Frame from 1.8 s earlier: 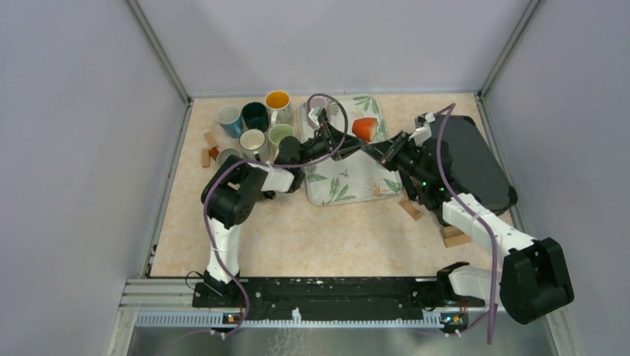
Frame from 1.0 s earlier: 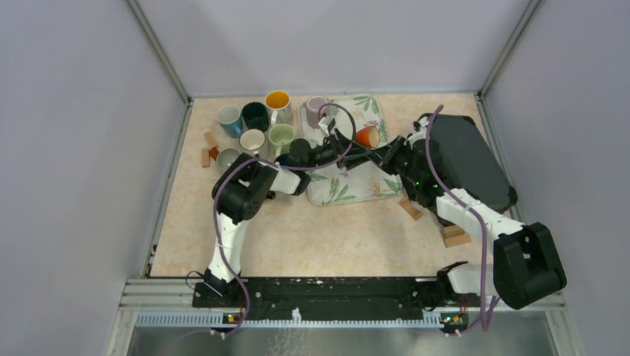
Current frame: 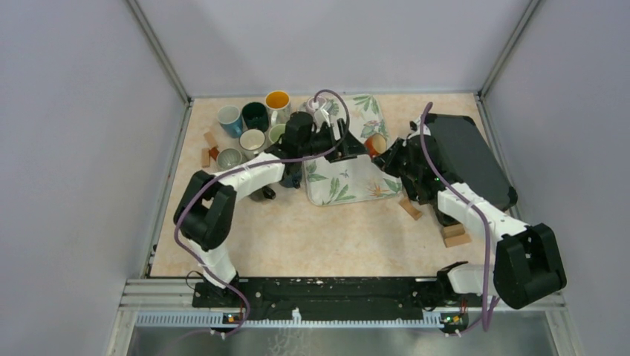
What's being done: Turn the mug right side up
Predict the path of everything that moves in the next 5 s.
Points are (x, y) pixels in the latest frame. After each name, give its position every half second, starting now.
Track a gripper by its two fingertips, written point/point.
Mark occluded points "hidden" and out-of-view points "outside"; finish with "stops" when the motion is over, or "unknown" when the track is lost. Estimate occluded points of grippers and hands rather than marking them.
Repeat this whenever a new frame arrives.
small orange mug: (375, 146) (352, 161) (332, 175) (312, 189) (292, 202) (290, 206) stops
robot's left gripper: (356, 155)/(368, 150) (310, 128)/(328, 127) (283, 132)/(303, 130) (274, 130)/(295, 127) (264, 128)/(285, 124) (263, 130)/(284, 126) (264, 131)/(285, 127) (277, 130)/(297, 128) (310, 116)/(334, 116) (314, 121)/(339, 116) (313, 122)/(334, 115)
robot's right gripper: (374, 160)/(375, 160) (356, 175)/(356, 175) (323, 195)/(324, 195) (309, 205)/(309, 204) (301, 213)/(302, 212) (299, 215)/(300, 214) (296, 216)/(300, 213) (291, 210)/(311, 196) (335, 172)/(362, 170) (362, 162)/(390, 166) (365, 161)/(392, 163)

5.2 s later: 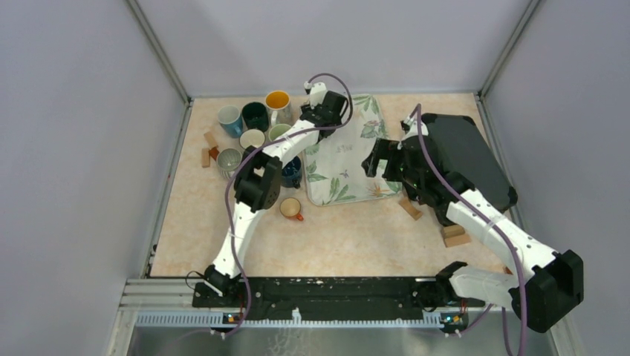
lilac mug with black handle: hidden hidden hidden hidden (324, 110) (333, 108) (350, 103) (359, 105) (364, 101) stops
robot's left gripper: (313, 126)/(330, 120) (314, 124)/(323, 121) (311, 122)/(320, 119) (314, 119)/(320, 117) (319, 118)/(321, 118) (332, 126)/(333, 125) (345, 115)/(346, 114) (350, 118)/(350, 116) (356, 114)/(355, 112) stops
robot's right gripper: (364, 163)/(391, 165) (363, 166)/(389, 168) (360, 167)/(386, 169) (359, 167)/(385, 169) (357, 169)/(382, 172) (360, 157)/(382, 164) (363, 136)/(378, 145) (357, 126)/(365, 135) (358, 119)/(360, 127) (358, 118)/(358, 123) (358, 120)/(358, 122)

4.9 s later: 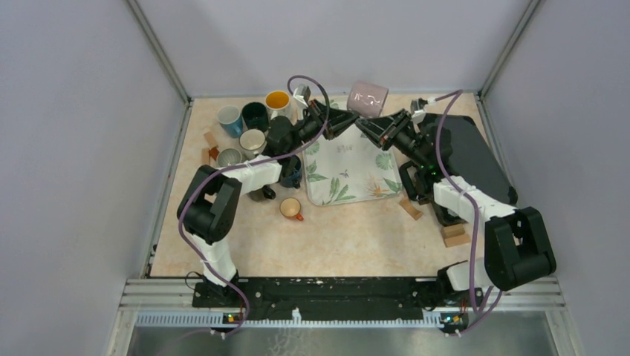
lilac mug with black handle: (367, 99) (366, 109) (375, 120) (365, 155) (342, 195) (324, 225) (318, 231) stops
robot's left gripper: (359, 115)/(359, 114) (360, 130)/(360, 119) (344, 144)/(355, 135) (306, 133)/(326, 131) (290, 134)/(312, 132) (282, 131)/(305, 129) (278, 130)/(301, 128) (278, 131)/(301, 128) (278, 132)/(301, 129) (277, 130)/(301, 129) (277, 133)/(300, 136)
robot's right gripper: (358, 120)/(358, 121) (358, 129)/(358, 131) (367, 140)/(368, 141) (366, 178)/(368, 179) (351, 220)/(353, 219) (338, 244)/(340, 242) (335, 246)/(337, 243) (335, 245)/(337, 243) (328, 247)/(337, 237) (320, 231)/(342, 210) (327, 167)/(354, 159)

